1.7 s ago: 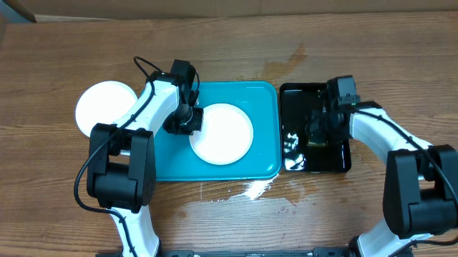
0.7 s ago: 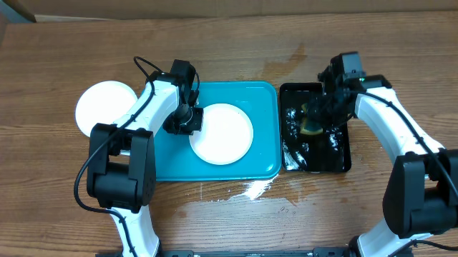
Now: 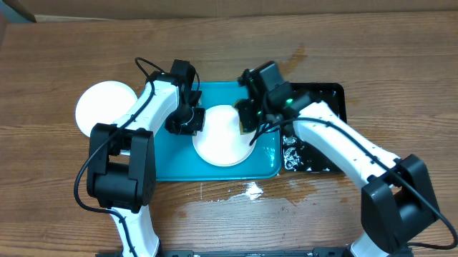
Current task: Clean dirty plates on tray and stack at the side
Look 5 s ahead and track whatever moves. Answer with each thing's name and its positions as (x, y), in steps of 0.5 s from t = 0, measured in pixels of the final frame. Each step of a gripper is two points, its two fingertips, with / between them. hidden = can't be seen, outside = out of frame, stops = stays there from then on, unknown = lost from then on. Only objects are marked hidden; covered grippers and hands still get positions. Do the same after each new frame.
white plate: (224, 136) (226, 136) (227, 137) (227, 137) (225, 135) (223, 133) (223, 122) (219, 105) hidden (244, 74) (238, 81)
green and yellow sponge: (246, 117) (240, 104) (236, 93) (241, 91) (249, 96) (257, 100) (286, 105) (319, 109) stops
robot's left gripper: (194, 134)/(195, 134) (197, 134)/(197, 134) (197, 134)/(197, 134) (197, 134)/(197, 134) (196, 135)/(196, 135) (192, 134)/(192, 134) (193, 125)/(193, 125) (187, 98)/(187, 98) (202, 83)/(202, 83) (227, 69)/(227, 69) (223, 68)/(224, 68)
robot's right gripper: (244, 113)/(244, 112) (240, 98)/(240, 98) (235, 92)/(236, 92) (243, 89)/(243, 88) (245, 92)/(246, 92) (254, 100)/(255, 100) (299, 98)/(305, 98) (329, 101)/(344, 105) (320, 103)/(353, 111) stops

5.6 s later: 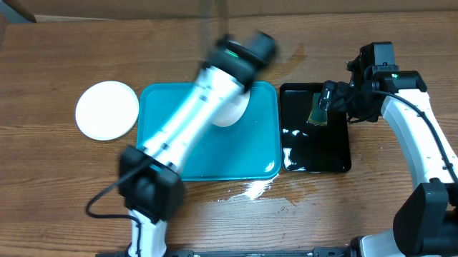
white plate: (225, 95) (147, 89) (128, 99) (110, 109) (107, 111) stops
robot's left gripper: (200, 82)/(200, 82) (95, 97)/(95, 97) (73, 116)/(73, 116) (77, 123)/(92, 105) (104, 101)/(124, 76) (95, 106)/(118, 82) stops
robot's right gripper: (320, 103)/(353, 111) (320, 103)/(353, 111) (320, 103)/(353, 111) (320, 103)/(353, 111) (320, 103)/(353, 111) (320, 101)/(354, 109) (346, 111)/(391, 107) (382, 145)/(437, 137) (354, 138)/(395, 133) (339, 144)/(375, 144) (339, 144)/(374, 144)

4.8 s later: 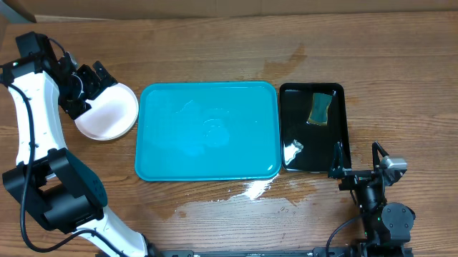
robot's left gripper: (93, 107)/(116, 83) (93, 107)/(116, 83) (90, 104)/(114, 80) (79, 80)/(121, 63) (100, 140)/(143, 131) (99, 122)/(143, 124) (102, 139)/(144, 141) (124, 152)/(157, 145) (125, 153)/(160, 148) stops

